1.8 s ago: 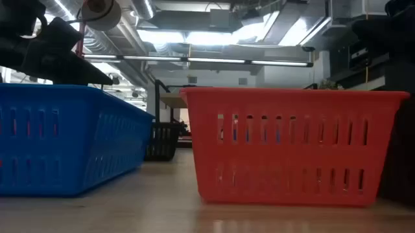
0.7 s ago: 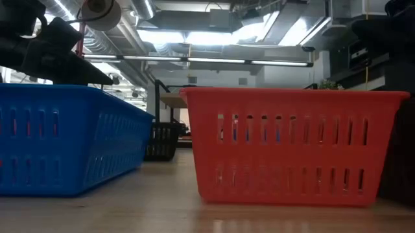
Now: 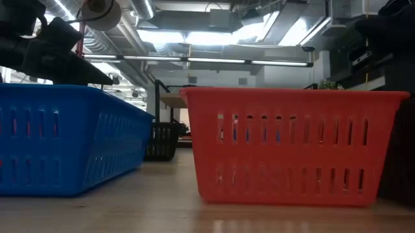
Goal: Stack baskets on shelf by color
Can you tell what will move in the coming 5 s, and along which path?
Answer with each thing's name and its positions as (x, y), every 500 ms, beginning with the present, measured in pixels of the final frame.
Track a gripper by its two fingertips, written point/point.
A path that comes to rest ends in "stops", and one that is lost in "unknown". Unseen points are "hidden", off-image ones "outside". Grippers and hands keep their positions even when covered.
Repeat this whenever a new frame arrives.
robot's left gripper: (112, 81)/(112, 81) (113, 80)/(112, 79) (117, 56)/(117, 55) (117, 35)/(117, 33) (120, 29)/(119, 27) (137, 25)/(137, 23) (161, 31)/(161, 30) (173, 47)/(174, 46) (175, 45)/(176, 40) (182, 33)/(182, 27) (192, 54)/(192, 49)
robot's right gripper: (365, 18)/(363, 20) (364, 18)/(362, 19) outside outside outside (294, 39)/(294, 39) (293, 64)/(293, 65) (296, 64)/(296, 65) (297, 62)/(295, 68) stops

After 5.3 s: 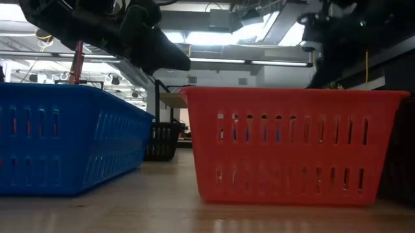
black plastic basket: hidden hidden hidden hidden (302, 69) (279, 49) (275, 76) (283, 85) (285, 87) stops
robot's right gripper: (314, 91)/(312, 95) (332, 90)/(326, 100) (363, 134)/(359, 134) (363, 150)/(363, 149) (302, 74)/(302, 75) (267, 37)/(267, 37) (274, 83)/(274, 83) (283, 84)/(283, 84) (286, 84)/(285, 85) (292, 67)/(291, 69) (353, 44)/(352, 50)

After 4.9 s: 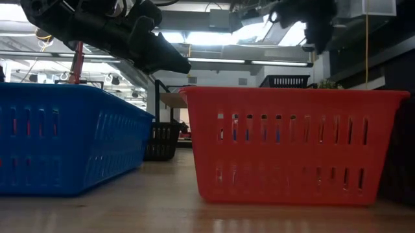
robot's right gripper: (329, 44)/(329, 50) outside (375, 155)/(370, 153) (318, 122)/(316, 120) (372, 119)/(364, 120) (382, 118)/(373, 118) (391, 121)/(381, 122) outside/(404, 158) (376, 120)/(376, 120) outside (225, 15)/(225, 15)

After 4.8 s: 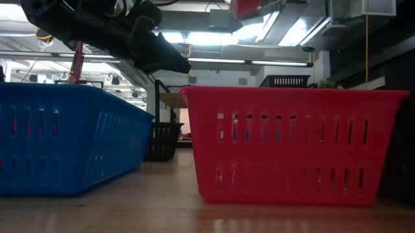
red plastic basket: (246, 2) (243, 30) (240, 57) (238, 80) (237, 80) (238, 81) stops
robot's right gripper: outside (225, 62)/(225, 62) (233, 84)/(233, 84) (243, 88)/(243, 88) (243, 88)/(243, 88) (244, 89)/(244, 89) (247, 90)/(247, 90) (246, 90)/(246, 90) (246, 84)/(245, 84) (245, 67)/(245, 68) (268, 22)/(265, 29)

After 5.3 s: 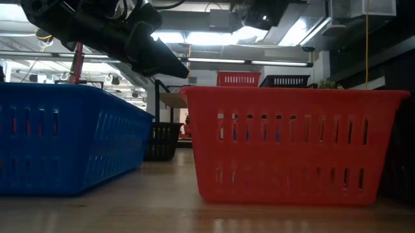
robot's left gripper: (187, 73)/(188, 70) (187, 72)/(188, 69) (187, 72)/(188, 69) (187, 73)/(188, 70) (187, 73)/(188, 70) (187, 73)/(188, 68) (179, 64)/(178, 63) (176, 73)/(170, 63) (114, 26)/outside (93, 33)/outside (32, 98)/outside
robot's right gripper: (284, 12)/(279, 20) (314, 49)/(309, 55) (409, 86)/(400, 91) outside outside (376, 96)/(369, 102) (361, 93)/(354, 97) (362, 89)/(355, 95) stops

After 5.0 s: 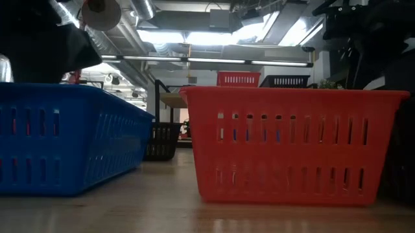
blue plastic basket: (68, 138) (76, 123) (105, 67) (145, 24) (176, 32) (180, 63) (184, 71) (189, 79) (190, 81) stops
red plastic basket: (292, 146) (293, 146) (297, 146) (300, 146) stops
robot's left gripper: (33, 99)/outside (11, 167)/outside outside outside (183, 30)/(183, 30) (189, 73)/(189, 73) (193, 75)/(193, 75) (193, 85)/(193, 85) (196, 82)/(196, 81) (192, 82)/(192, 82) (191, 64)/(192, 63)
robot's right gripper: (360, 88)/(352, 94) (354, 89)/(347, 93) (352, 88)/(347, 93) (349, 86)/(344, 92) (345, 86)/(340, 91) (338, 83)/(335, 88) stops

